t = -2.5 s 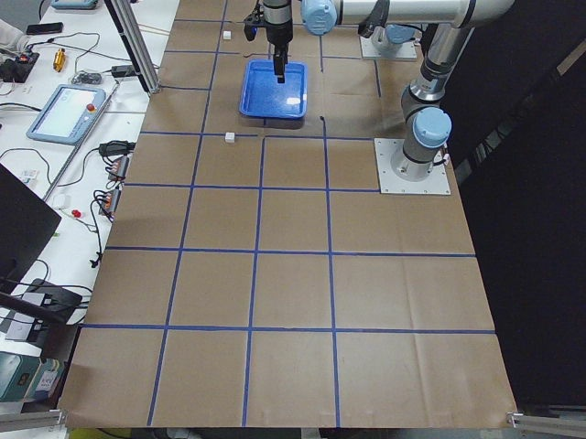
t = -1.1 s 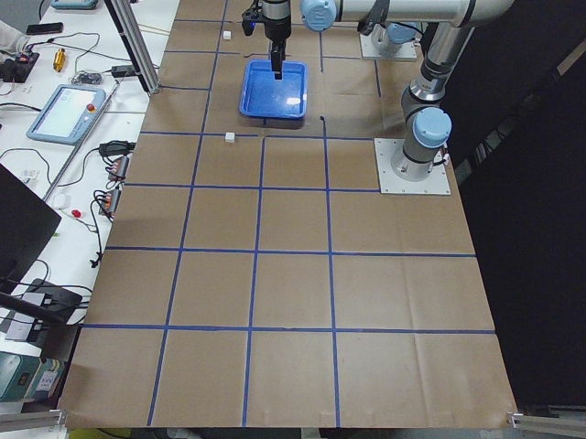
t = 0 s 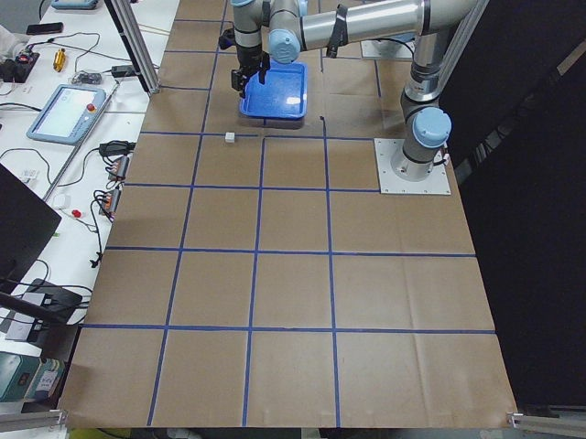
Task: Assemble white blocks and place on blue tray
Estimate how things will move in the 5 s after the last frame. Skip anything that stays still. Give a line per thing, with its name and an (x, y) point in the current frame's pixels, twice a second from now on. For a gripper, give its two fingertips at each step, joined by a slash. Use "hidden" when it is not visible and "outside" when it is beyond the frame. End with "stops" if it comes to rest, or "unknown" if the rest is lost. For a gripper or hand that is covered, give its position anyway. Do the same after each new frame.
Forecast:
white block: (230, 137) (230, 137) (230, 137) (230, 137) (230, 136) (230, 127) (231, 118) (244, 100) (259, 91) (270, 93) (277, 94)
robot's left gripper: (244, 97)/(262, 84) (226, 106)/(249, 101) (220, 121)/(244, 121) (219, 136)/(242, 137) (220, 139)/(241, 141) (223, 139)/(233, 140) (224, 129)/(232, 130) (241, 100)/(249, 101) (260, 94)/(268, 94) (272, 96)/(279, 96) (274, 98)/(282, 98)
robot's right gripper: outside outside outside outside outside outside outside outside outside (233, 12)/(214, 11) (234, 24)/(215, 24)

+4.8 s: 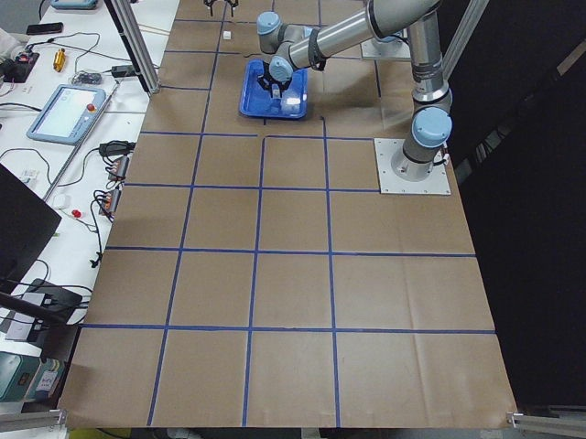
white block: (227, 35) (227, 35) (227, 35) (227, 35) (225, 30) (227, 27) (235, 34) (244, 42) (254, 53) (264, 67) (275, 82)
robot's left gripper: (273, 97)/(281, 97) (271, 97)/(284, 97) (262, 88)/(283, 89) (262, 71)/(285, 72) (270, 60)/(294, 59) (268, 61)/(291, 53) (274, 62)/(286, 46) (286, 57)/(290, 39) stops
robot's right gripper: (233, 19)/(214, 18) (235, 29)/(217, 29) (239, 35)/(221, 35) (235, 37)/(225, 37) (232, 35)/(225, 35) (227, 21)/(220, 21) (231, 22)/(223, 22) (249, 39)/(241, 39) (258, 62)/(250, 61) (270, 79)/(262, 77) (281, 87)/(274, 85)

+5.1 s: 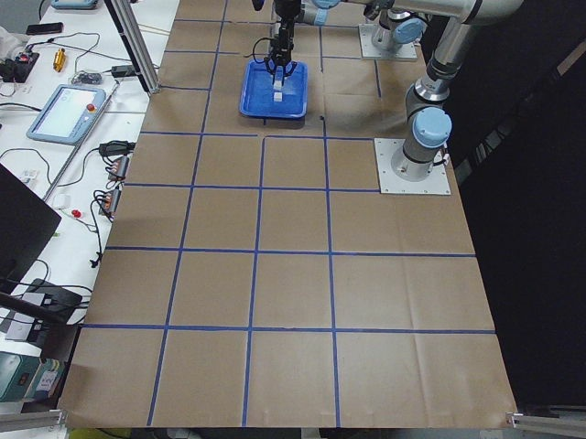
robot's right gripper: (283, 88)/(275, 86) (283, 90)/(275, 88) (281, 92)/(274, 91) (283, 94)/(276, 93) (284, 95)/(277, 94) (285, 95)/(276, 94) (290, 92)/(270, 89) (282, 88)/(262, 84) (276, 82)/(256, 76) (267, 65)/(248, 59) (261, 37)/(245, 30)

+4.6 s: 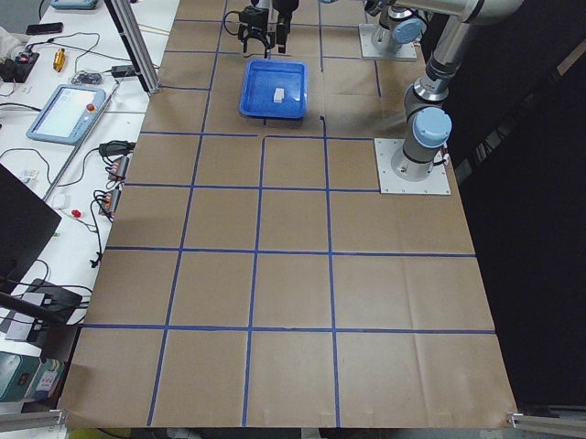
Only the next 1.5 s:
robot's right gripper: (266, 61)/(247, 55) (261, 32)/(246, 24) (263, 7)/outside outside

